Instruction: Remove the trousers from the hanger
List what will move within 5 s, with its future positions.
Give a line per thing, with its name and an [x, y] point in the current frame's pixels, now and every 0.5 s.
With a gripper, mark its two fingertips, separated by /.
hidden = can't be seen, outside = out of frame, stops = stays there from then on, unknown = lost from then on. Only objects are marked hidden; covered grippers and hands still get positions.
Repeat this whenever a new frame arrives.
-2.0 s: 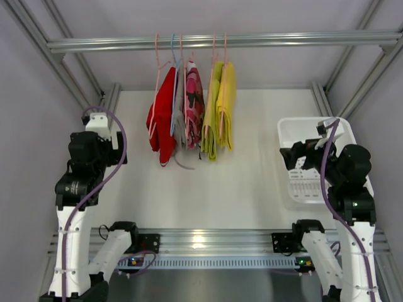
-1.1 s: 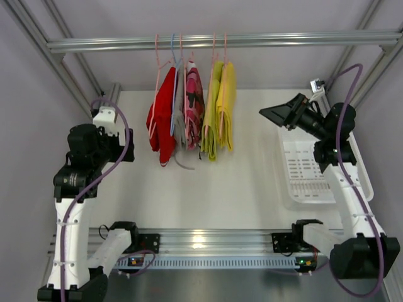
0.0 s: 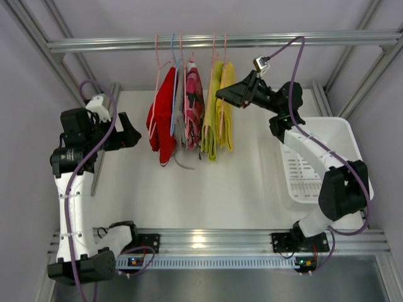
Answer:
yellow trousers: [226, 105] [226, 106] [226, 108] [228, 101] [231, 103] [243, 115] [245, 121] [239, 123] stops
pink wire hanger: [224, 90] [222, 89] [222, 88] [226, 81] [234, 87] [243, 105] [244, 113] [241, 118] [238, 120] stops
robot's left gripper: [118, 139]/[140, 135] [117, 141]/[139, 137] [117, 141]/[139, 137] [119, 139]/[140, 135] [134, 116]/[150, 117] [148, 87]/[156, 92] [206, 94]/[208, 101] [235, 104]/[236, 105] [245, 111]/[246, 111] [248, 109]/[248, 109] [249, 111]/[249, 111]
robot's right gripper: [216, 92]/[215, 94] [213, 94]/[213, 95] [213, 93]/[213, 93] [216, 88]/[216, 88] [224, 96]/[223, 96] [232, 114]/[232, 114] [235, 121]/[235, 121] [231, 126]/[231, 126] [229, 128]/[229, 127] [228, 129]/[228, 128] [242, 131]/[249, 120]

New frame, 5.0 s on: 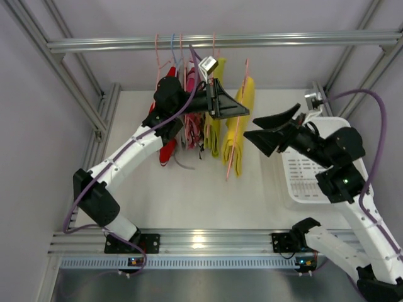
yellow trousers: [237, 126] [239, 116] [237, 119] [236, 115] [238, 114] [238, 115] [245, 113] [250, 118] [276, 122] [326, 113] [355, 140]
pink wire hanger: [238, 120] [244, 104] [246, 101] [247, 97] [248, 96] [250, 96] [250, 98] [245, 107] [245, 112] [244, 116] [242, 117]
robot's left gripper: [249, 110]/[249, 110] [254, 93]/[254, 93] [256, 89]/[256, 89] [257, 84]/[257, 84] [257, 83]/[257, 83] [259, 84]/[259, 84] [261, 86]/[261, 86] [253, 95]/[253, 95] [250, 108]/[250, 108] [247, 114]/[247, 114] [246, 116]/[246, 116]
robot's right gripper: [245, 132]/[254, 120] [261, 137]/[284, 127] [251, 150]/[273, 134] [244, 141]/[266, 128] [241, 135]/[263, 123] [244, 132]/[264, 121] [250, 125]/[258, 121] [257, 111]/[258, 111] [275, 101]/[276, 101] [341, 85]/[344, 84] [395, 121]/[398, 121]

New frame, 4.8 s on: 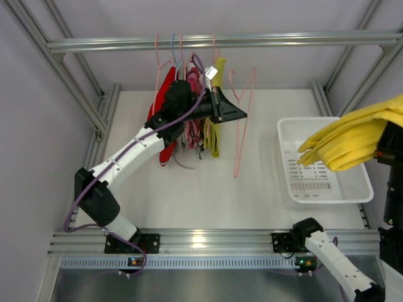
yellow trousers: [356, 134] [352, 151] [345, 164] [333, 168] [325, 166] stops
pink wire hanger: [243, 117] [241, 116] [239, 116] [238, 115] [240, 116] [252, 124] [260, 125] [264, 126] [270, 125] [283, 121] [309, 96]
robot's left gripper: [247, 115]/[247, 115] [245, 115]/[245, 115] [242, 113]/[242, 113] [241, 113]/[241, 113] [243, 115]/[243, 115] [258, 123]/[258, 123] [267, 126]/[267, 126] [271, 128]/[271, 128] [256, 122]/[274, 125] [227, 102]/[247, 112] [211, 96]/[231, 107]
robot's right gripper: [400, 105]/[402, 105] [375, 138]/[377, 138] [353, 149]/[356, 150] [311, 142]/[332, 142] [312, 131]/[344, 131] [284, 136]/[302, 129] [260, 141]/[270, 136] [256, 142]/[261, 140] [266, 136]/[266, 136] [281, 133]/[281, 133] [307, 98]/[308, 98]

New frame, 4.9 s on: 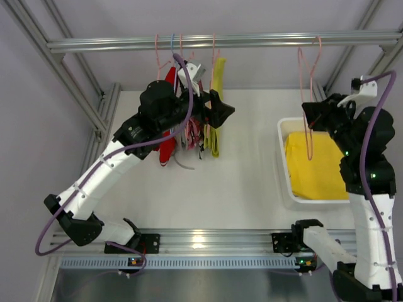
pink wire hanger: [308, 98] [313, 84] [294, 82] [281, 84] [275, 83] stops
pink wire hanger: [212, 88] [212, 88] [212, 88] [212, 88] [212, 88] [212, 88] [212, 88] [211, 88] [210, 89] [211, 87] [220, 81]
robot's left gripper: [213, 97]/[234, 109] [195, 91]/[215, 99] [190, 94]/[210, 98] [188, 95]/[207, 97] [190, 92]/[208, 95] [189, 85]/[209, 90] [159, 68]/[180, 71] [158, 70]/[179, 74] [159, 72]/[180, 75] [160, 73]/[181, 76] [162, 75]/[183, 76]
robot's right gripper: [304, 103]/[304, 103] [312, 90]/[313, 90] [300, 82]/[300, 82] [277, 90]/[277, 90] [270, 91]/[284, 94] [268, 95]/[283, 90] [205, 108]/[213, 107] [196, 97]/[202, 98] [201, 96]/[202, 96] [203, 96]/[203, 96] [215, 80]/[216, 80]

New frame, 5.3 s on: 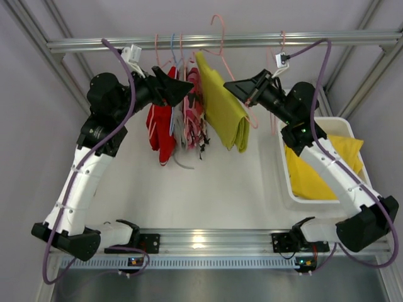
lime green trousers: [224, 107] [229, 127] [232, 135] [230, 136] [227, 131] [225, 127] [225, 125] [224, 120] stops
pink wire hanger: [226, 77] [233, 96] [237, 102] [234, 103] [232, 105] [230, 104] [229, 94] [228, 84] stops
robot's left gripper: [175, 81]/[192, 83] [203, 95]/[212, 94] [238, 102]/[245, 100] [243, 95]/[247, 94] [247, 98]/[247, 98] [243, 97]/[243, 97] [240, 75]/[240, 75] [240, 68]/[240, 68] stops
robot's right gripper: [225, 83]/[225, 83] [233, 102]/[234, 102] [235, 108]/[235, 108] [233, 110]/[233, 110] [227, 117]/[232, 115] [264, 118]/[280, 103] [261, 158]/[276, 140] [247, 167]/[264, 145] [236, 167]/[252, 145] [242, 150]/[254, 141] [239, 136]/[252, 125]

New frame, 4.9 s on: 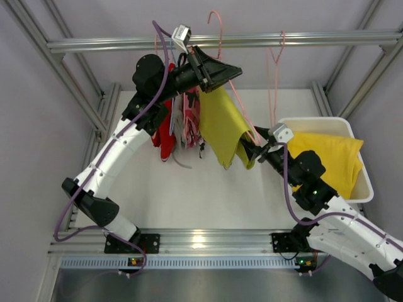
lime green trousers: [224, 118] [227, 117] [243, 115] [264, 113] [295, 100] [370, 142] [374, 183] [359, 144] [362, 161] [334, 149] [343, 150]
pink wire hanger: [228, 84] [226, 86] [226, 104] [231, 121] [232, 122] [227, 129] stops
robot's left gripper: [240, 68]/[240, 68] [239, 71]/[239, 71] [238, 94]/[238, 94] [239, 117]/[239, 117] [238, 122]/[238, 122] [236, 130]/[236, 130] stops
robot's right gripper: [240, 137]/[253, 127] [245, 123]/[245, 123] [268, 104]/[269, 104] [287, 86]/[288, 86] [340, 59]/[341, 58] outside outside outside outside [366, 106]/[367, 106] [391, 107]/[392, 107]

